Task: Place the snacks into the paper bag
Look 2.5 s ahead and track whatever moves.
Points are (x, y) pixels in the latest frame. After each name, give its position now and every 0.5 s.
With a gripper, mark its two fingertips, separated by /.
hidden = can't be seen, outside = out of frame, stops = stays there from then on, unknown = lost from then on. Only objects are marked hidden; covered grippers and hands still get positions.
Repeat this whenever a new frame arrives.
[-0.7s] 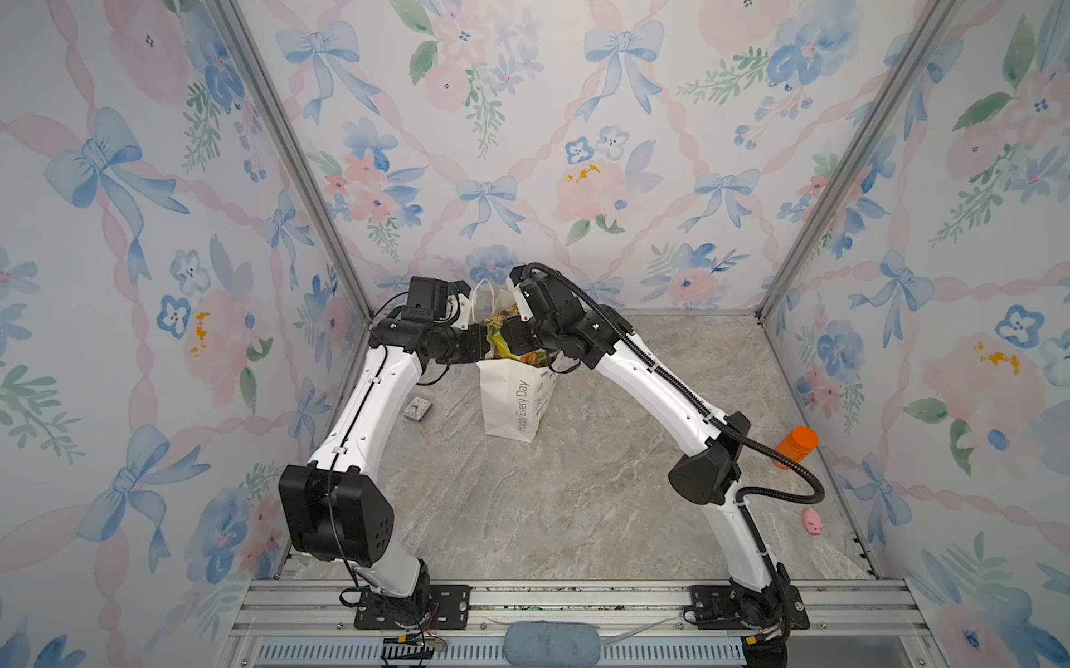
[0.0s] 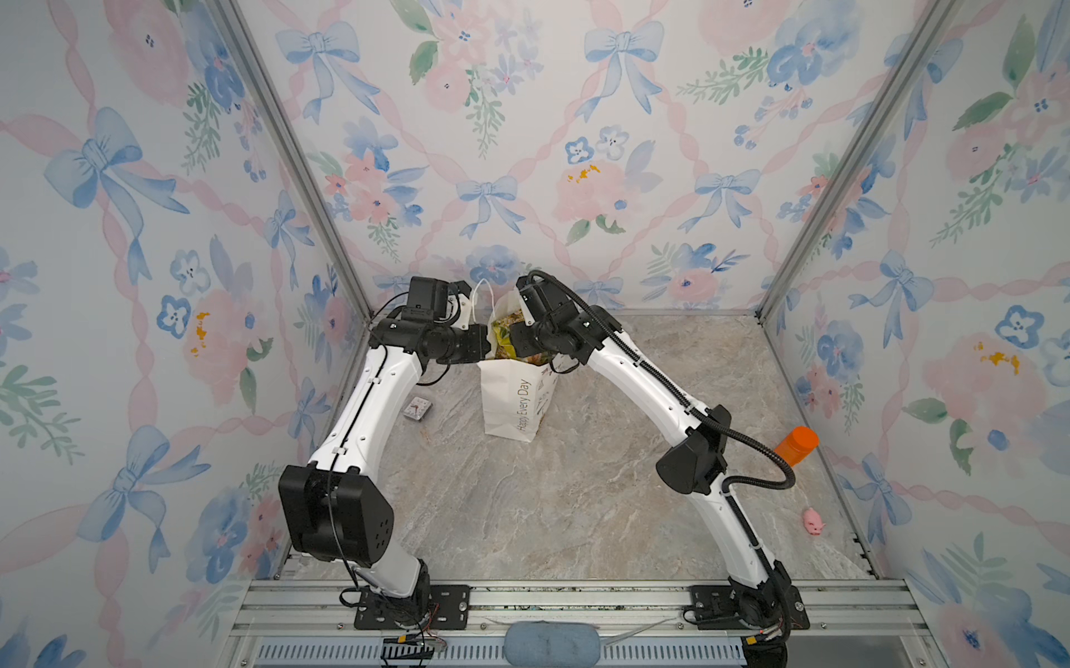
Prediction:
robot's left gripper: (490, 347)/(491, 347) (483, 344)/(497, 342) (468, 334)/(494, 332) (421, 323)/(466, 321) (395, 391)/(441, 380) (380, 430)/(425, 414)
robot's right gripper: (512, 338)/(533, 332) (508, 333)/(533, 327) (494, 312)/(527, 302) (501, 322)/(527, 300) (647, 370)/(692, 361) (690, 411)/(734, 412)

